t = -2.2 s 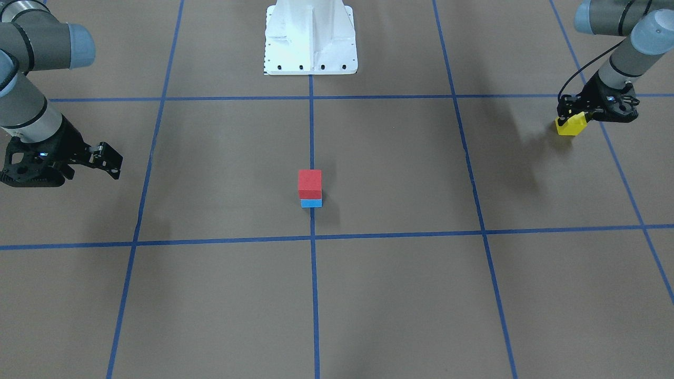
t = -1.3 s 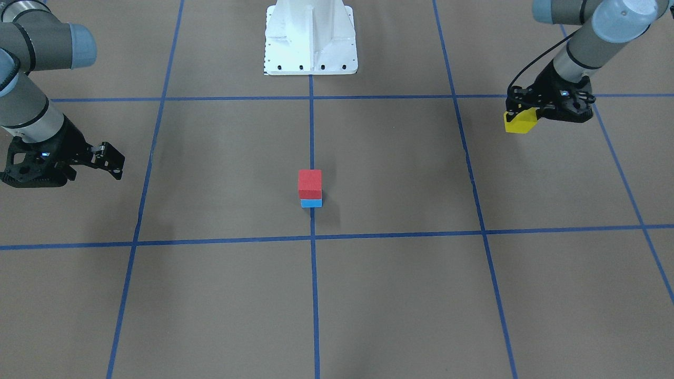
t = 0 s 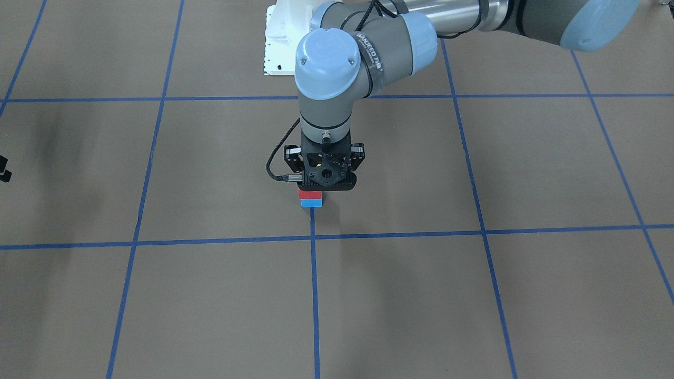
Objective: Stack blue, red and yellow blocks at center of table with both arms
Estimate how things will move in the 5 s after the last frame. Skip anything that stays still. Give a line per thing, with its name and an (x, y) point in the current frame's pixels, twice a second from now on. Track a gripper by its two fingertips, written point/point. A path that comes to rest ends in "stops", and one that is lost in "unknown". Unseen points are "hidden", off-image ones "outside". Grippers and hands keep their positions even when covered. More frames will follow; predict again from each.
robot's left gripper: (337, 179)/(312, 179) (319, 184)/(294, 184) (316, 181)/(292, 181) (320, 182)/(296, 182) stops

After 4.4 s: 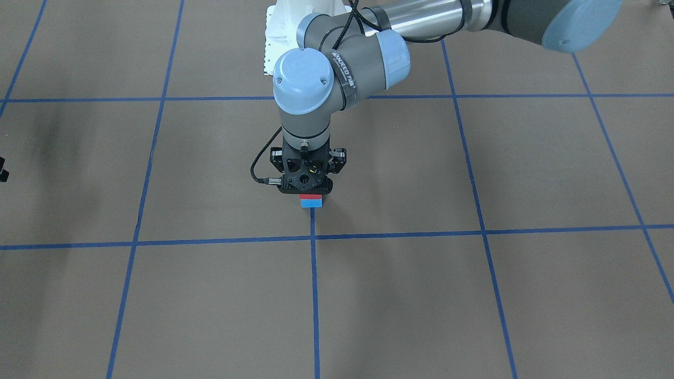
robot's left gripper: (321, 180)/(297, 179) (322, 180)/(298, 180) (322, 181)/(299, 180) (321, 180)/(298, 179) (320, 179)/(296, 178) (319, 179)/(296, 178) (319, 178)/(295, 178) (326, 177)/(285, 176) (331, 171)/(289, 170) (416, 153)/(372, 148) (577, 144)/(530, 135)

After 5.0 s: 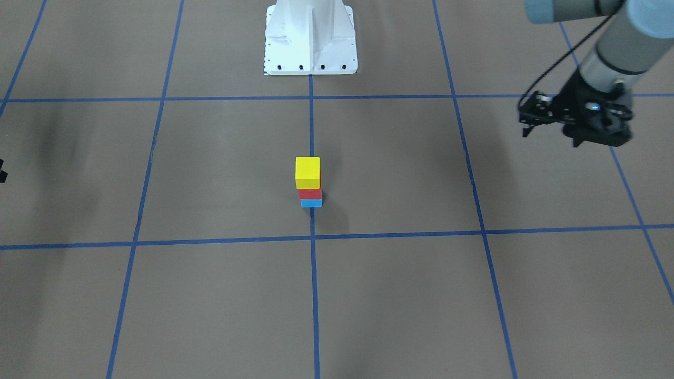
robot's left gripper: (570, 145)/(524, 135) outside/(644, 141) outside outside outside outside outside outside outside outside outside/(673, 129)
robot's right gripper: (4, 178)/outside outside outside outside outside outside outside outside outside outside outside

